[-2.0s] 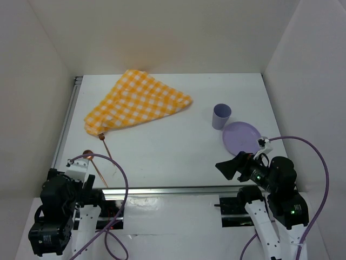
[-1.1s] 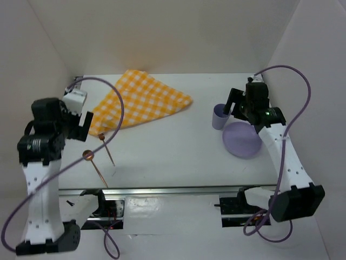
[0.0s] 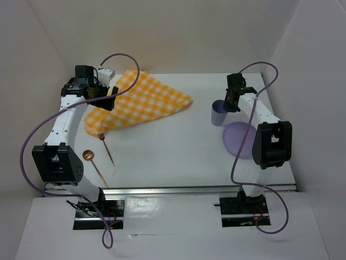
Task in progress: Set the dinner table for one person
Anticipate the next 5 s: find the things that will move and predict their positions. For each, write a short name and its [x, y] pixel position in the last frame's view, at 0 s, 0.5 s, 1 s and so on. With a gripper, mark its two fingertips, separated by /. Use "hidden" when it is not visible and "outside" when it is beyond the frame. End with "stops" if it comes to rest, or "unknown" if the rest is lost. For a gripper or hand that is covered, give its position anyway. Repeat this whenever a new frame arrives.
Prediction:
yellow checkered cloth: [135, 103] [135, 103] [135, 103] [135, 103] [136, 104] [138, 108] [138, 109] [136, 106] [132, 102] [151, 102] [163, 140]
purple cup: [220, 113] [237, 97] [240, 96] stops
robot's left gripper: [97, 100]/[113, 106] [114, 90]/[128, 97] [126, 88]/[139, 93] [122, 89]/[137, 92] [131, 97]/[134, 97] [132, 96]/[132, 96] [138, 106]/[138, 106] [141, 104]/[141, 104] [130, 82]/[130, 82] [102, 87]/[102, 87] [118, 114]/[118, 114]
robot's right gripper: [229, 110]/[229, 110] [247, 96]/[248, 97] [242, 93]/[254, 99] [245, 74]/[260, 81] [211, 73]/[227, 75] [190, 90]/[203, 92] [185, 111]/[197, 114] [180, 112]/[187, 116] [187, 97]/[187, 97] [209, 80]/[209, 80] [217, 109]/[217, 109]

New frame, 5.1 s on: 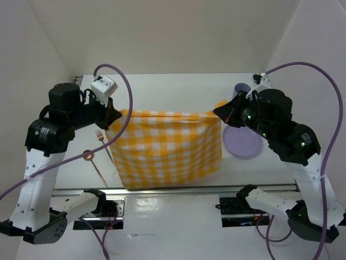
yellow checkered cloth: [165, 146] [166, 140] [166, 132] stops
robot's left gripper: [121, 113]/[121, 113] [135, 100]/[135, 100] [120, 87]/[135, 90] [128, 117]/[142, 124] [125, 123]/[139, 129] [124, 124]/[138, 130] [123, 121]/[138, 127] [125, 115]/[140, 121] [125, 110]/[140, 115] [125, 113]/[140, 118] [121, 117]/[136, 123]
robot's right gripper: [215, 109]/[215, 109] [204, 98]/[207, 99] [198, 88]/[212, 91] [202, 127]/[202, 127] [206, 137]/[206, 137] [204, 154]/[204, 154] [210, 164]/[210, 164] [226, 143]/[238, 156] [236, 152]/[240, 168] [237, 152]/[238, 166] [237, 155]/[237, 155]

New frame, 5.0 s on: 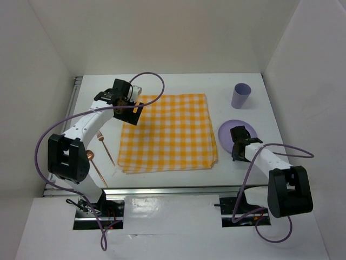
purple plate: [238, 138] [232, 113] [179, 120] [168, 133] [164, 134] stops
copper fork: [106, 147] [106, 147] [106, 147] [106, 147] [106, 147] [106, 147] [106, 147] [105, 145] [104, 126] [112, 108] [115, 113]
robot's left gripper: [121, 118]/[136, 123] [109, 115]/[126, 121] [95, 129]/[109, 131] [96, 134]/[109, 135] [94, 137]/[108, 139] [98, 145]/[110, 146] [101, 148]/[109, 149] [105, 146]/[105, 146] [104, 126]/[104, 126] [114, 110]/[114, 110] [118, 116]/[118, 116]
robot's right gripper: [237, 155]/[237, 155] [241, 130]/[241, 130] [194, 127]/[194, 127] [185, 135]/[185, 135] [182, 135]/[182, 135] [176, 133]/[181, 134] [176, 132]/[184, 132] [177, 121]/[186, 122] [158, 130]/[166, 128] [123, 128]/[130, 124] [115, 130]/[120, 127]

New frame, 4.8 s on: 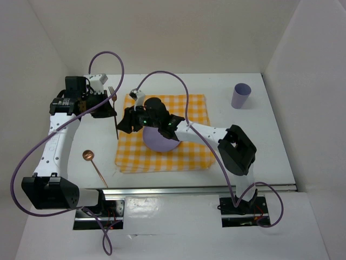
copper fork: [115, 112] [117, 115] [144, 116] [184, 116] [191, 125] [191, 130] [192, 131] stops
robot's left gripper: [117, 113]/[117, 113] [119, 117]/[119, 117] [111, 117]/[127, 118] [99, 118]/[116, 118] [98, 121]/[115, 120] [97, 123]/[114, 122] [97, 123]/[114, 122] [98, 124]/[115, 123] [98, 124]/[115, 123] [97, 124]/[114, 123] [87, 126]/[106, 126]
robot's right gripper: [116, 127]/[122, 123] [116, 130]/[116, 130] [131, 132]/[131, 131] [185, 123]/[185, 123] [190, 136]/[190, 137] [189, 138]/[189, 138] [190, 138]/[191, 139] [192, 140]/[194, 142] stops

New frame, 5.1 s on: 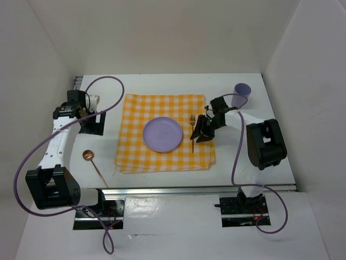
copper spoon: [95, 167] [95, 167] [95, 167] [95, 167] [95, 167] [95, 167] [97, 164] [99, 162] [105, 140] [121, 124] [135, 134]
robot's left gripper: [82, 132]/[101, 134] [70, 150]/[90, 150] [76, 156]/[94, 156] [89, 150]/[105, 142] [90, 166]/[107, 157] [92, 175]/[108, 167] [98, 168]/[102, 166] [99, 165]/[99, 165] [100, 147]/[100, 147] [127, 119]/[127, 119] [135, 136]/[135, 136]
robot's right gripper: [191, 138]/[196, 141] [189, 135]/[195, 136] [190, 133]/[198, 135] [192, 140]/[199, 142] [190, 140]/[197, 142] [188, 131]/[195, 133] [192, 120]/[199, 122] [197, 117]/[204, 119] [198, 111]/[205, 113] [201, 113]/[208, 115] [204, 113]/[212, 115]

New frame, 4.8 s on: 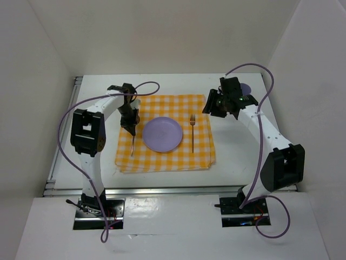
purple cup: [241, 96] [241, 96] [241, 96] [241, 96] [241, 96] [241, 96] [239, 96] [224, 91] [204, 91] [193, 95] [192, 96]
robot's left gripper: [135, 135]/[135, 135] [136, 138]/[136, 138] [137, 134]/[137, 134] [133, 134]/[141, 134] [130, 123]/[138, 122] [124, 115]/[132, 114] [123, 116]/[131, 116] [119, 115]/[128, 115] [114, 115]/[123, 114] stops
robot's right gripper: [204, 111]/[211, 114] [205, 115]/[213, 117] [206, 115]/[214, 117] [215, 105]/[228, 110] [244, 86]/[255, 93] [244, 88]/[253, 93] [246, 94]/[249, 96] [244, 93]/[244, 93] [203, 89]/[203, 89] [200, 94]/[200, 94] [195, 95]/[200, 95]

